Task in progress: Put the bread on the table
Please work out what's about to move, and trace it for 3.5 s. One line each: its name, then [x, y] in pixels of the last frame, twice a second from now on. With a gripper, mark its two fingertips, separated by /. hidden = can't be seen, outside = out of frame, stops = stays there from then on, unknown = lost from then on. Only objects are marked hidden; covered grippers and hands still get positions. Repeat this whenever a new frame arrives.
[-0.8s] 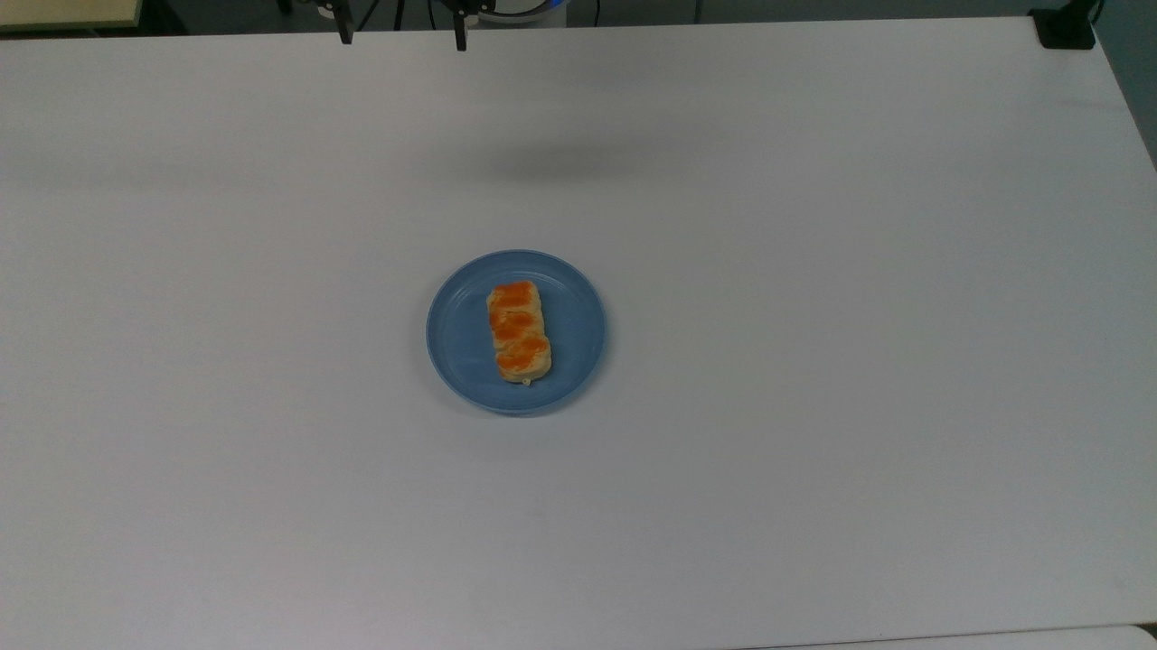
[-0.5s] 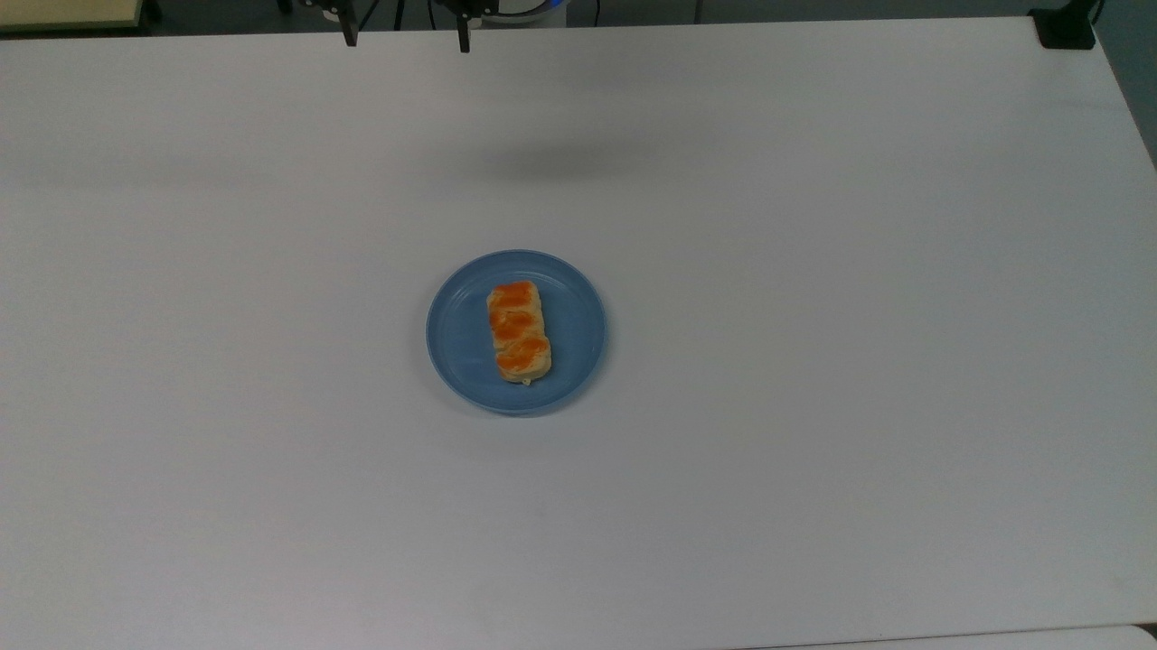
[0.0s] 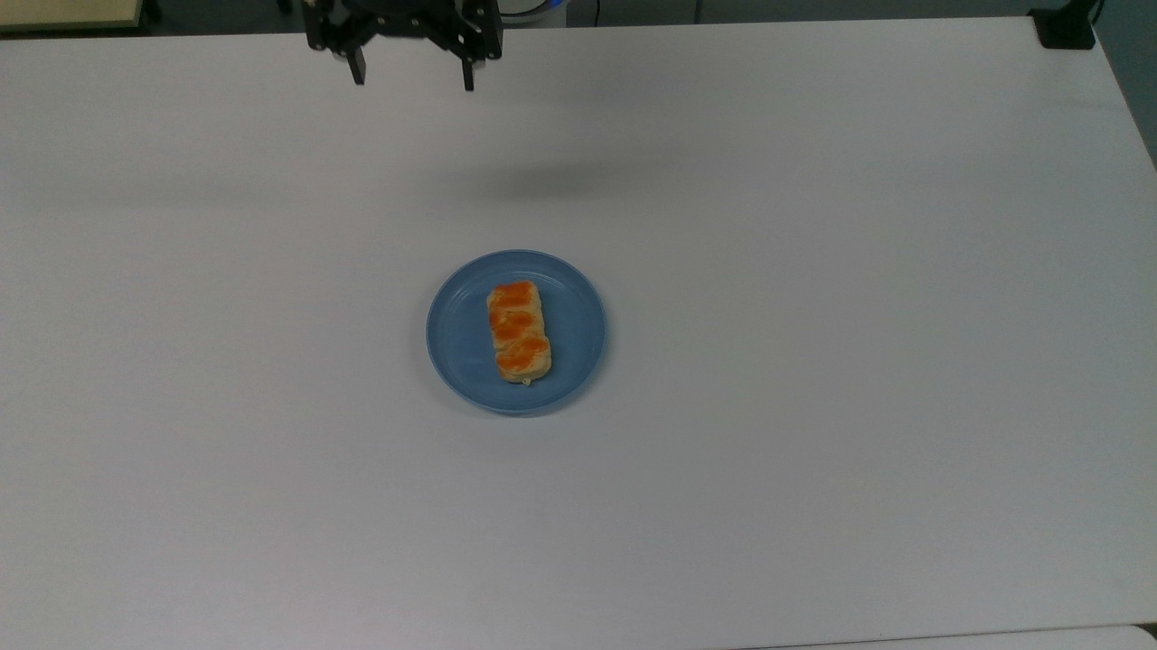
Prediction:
golden bread roll: [519, 332] [519, 332] [519, 332] [520, 333] [553, 327] [652, 303] [713, 291] [714, 292]
gripper: [368, 76]/[466, 82] [443, 241]/[530, 239] [484, 310]/[564, 307] [497, 321]/[554, 320] [513, 326]/[546, 325] [665, 289]/[698, 286] [689, 280]/[746, 275] [666, 251]/[747, 248]

